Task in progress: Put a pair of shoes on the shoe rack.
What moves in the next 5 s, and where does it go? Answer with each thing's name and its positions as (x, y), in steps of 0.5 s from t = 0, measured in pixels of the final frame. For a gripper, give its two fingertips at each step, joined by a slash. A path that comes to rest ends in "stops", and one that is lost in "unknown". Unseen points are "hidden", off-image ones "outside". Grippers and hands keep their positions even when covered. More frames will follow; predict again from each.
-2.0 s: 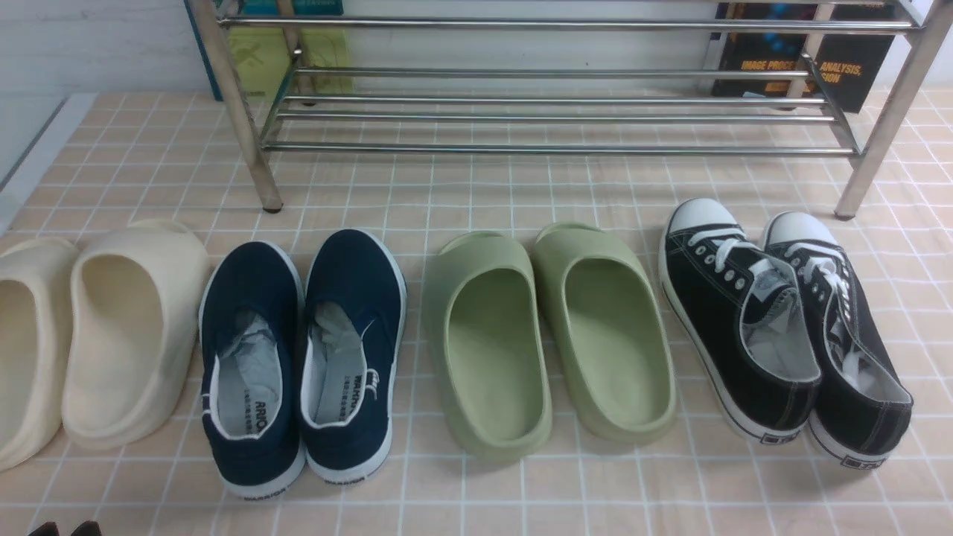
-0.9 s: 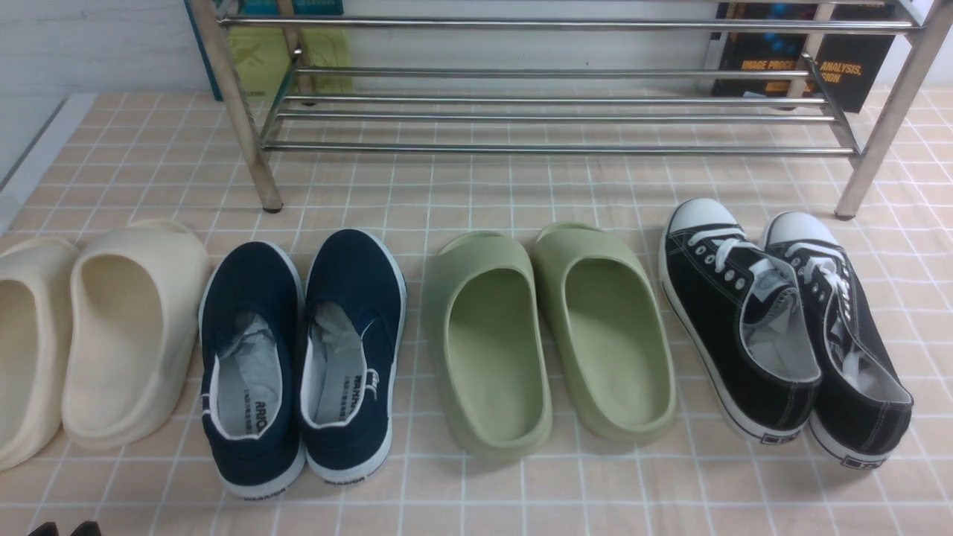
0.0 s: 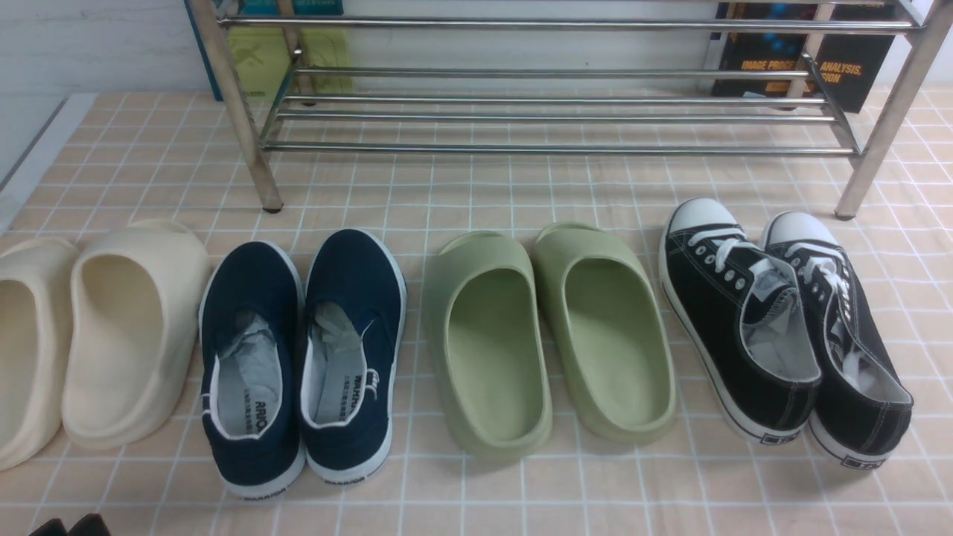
navy slip-on shoe: (253, 368) (253, 368) (253, 368) (253, 368) (253, 368) (253, 368) (253, 368) (253, 368) (253, 345) (251, 286) (271, 206)
robot's left gripper: (73, 511)/(110, 511) (121, 492)/(125, 472) outside outside (122, 389)/(179, 393) (213, 395)/(266, 394) (208, 358)/(260, 348) (201, 378)/(253, 370) (206, 365)/(258, 355) (237, 371)/(242, 370) (255, 199)/(260, 199)

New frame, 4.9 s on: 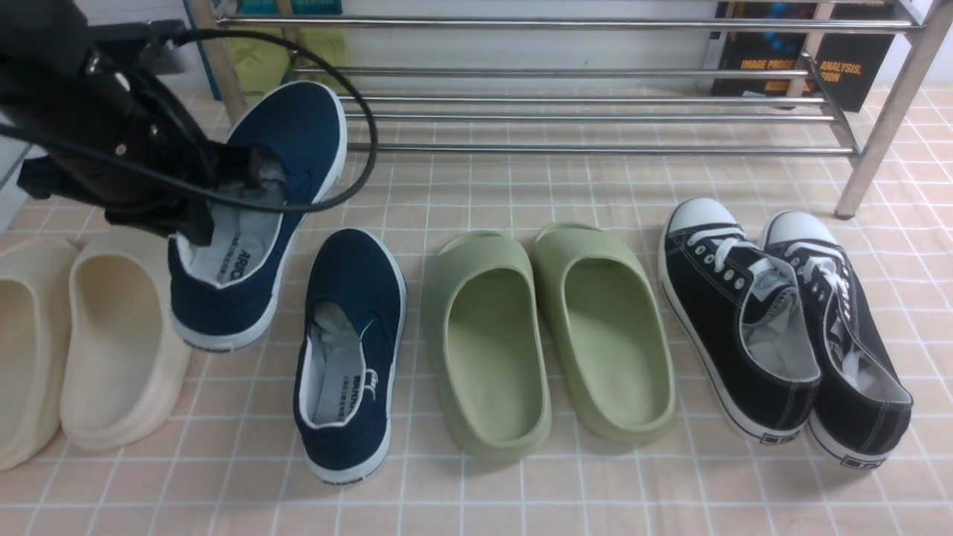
navy slip-on shoe: (256, 214) (331, 174) (323, 132) (324, 136) (323, 144) (322, 149) (322, 149) (322, 149) (325, 147) stops
robot's left gripper: (235, 210)/(240, 210) (318, 161)/(322, 161) (316, 129)/(320, 128) (319, 130)/(323, 130) (303, 132)/(335, 126) (237, 44)/(262, 45) (255, 102)/(256, 102) (310, 241)/(311, 241) (338, 203)/(339, 203) (283, 93)/(285, 93) (281, 141)/(284, 141)

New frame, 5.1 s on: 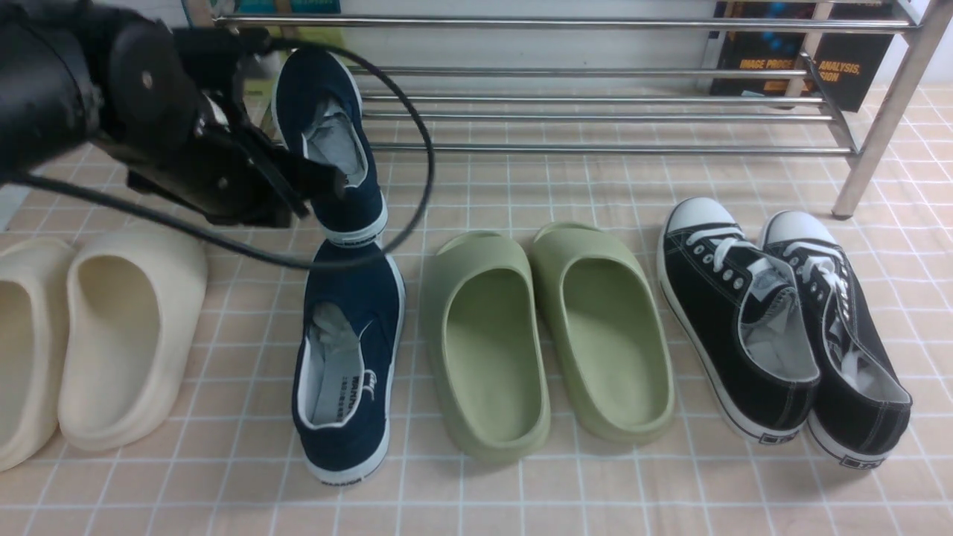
navy slip-on shoe: (331, 144) (331, 144) (328, 127) (325, 109) stops
robot's left gripper: (318, 192)/(320, 192) (400, 200)/(403, 200) (378, 211)/(381, 211) (326, 170)/(329, 170) (349, 127)/(351, 127) (327, 75)/(331, 76) (237, 193)/(242, 193) (240, 261)/(246, 263) (262, 310)/(304, 315) (301, 386)/(359, 384) (325, 379)/(328, 379)

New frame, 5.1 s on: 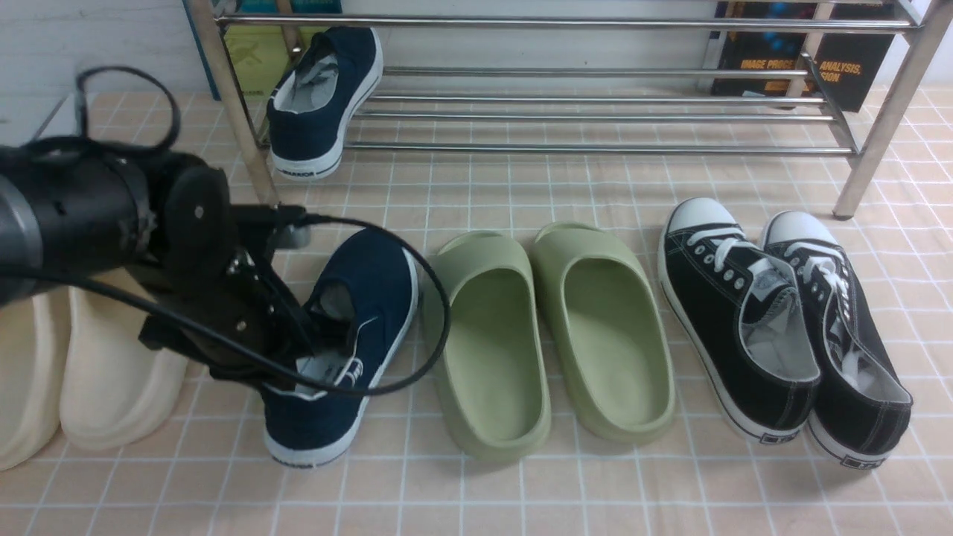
navy slip-on shoe: (341, 347) (372, 204) (397, 134) (396, 117) (396, 119) (396, 119) (397, 116) (402, 105) stops
robot's left gripper: (321, 360)/(324, 361) (342, 236)/(346, 235) (388, 143)/(391, 142) (384, 111)/(393, 109) (350, 67)/(382, 63) (339, 16)/(344, 16) (403, 205)/(406, 205) (422, 169)/(424, 170) (435, 141)/(436, 141) outside (65, 108)/(70, 108)

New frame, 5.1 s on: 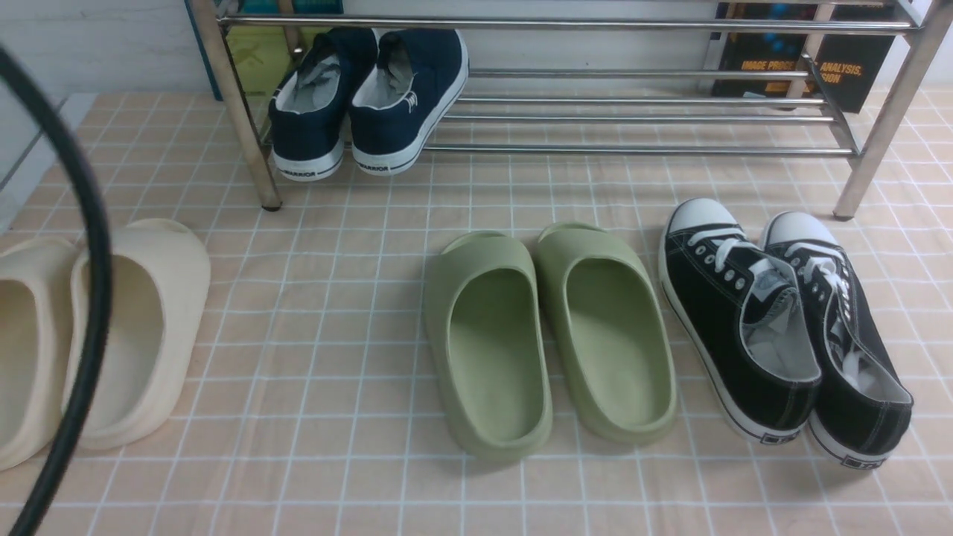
robot's left gripper: (18, 129)/(23, 130) outside outside/(1, 368) outside outside/(3, 517) (26, 520)/(30, 519) stops

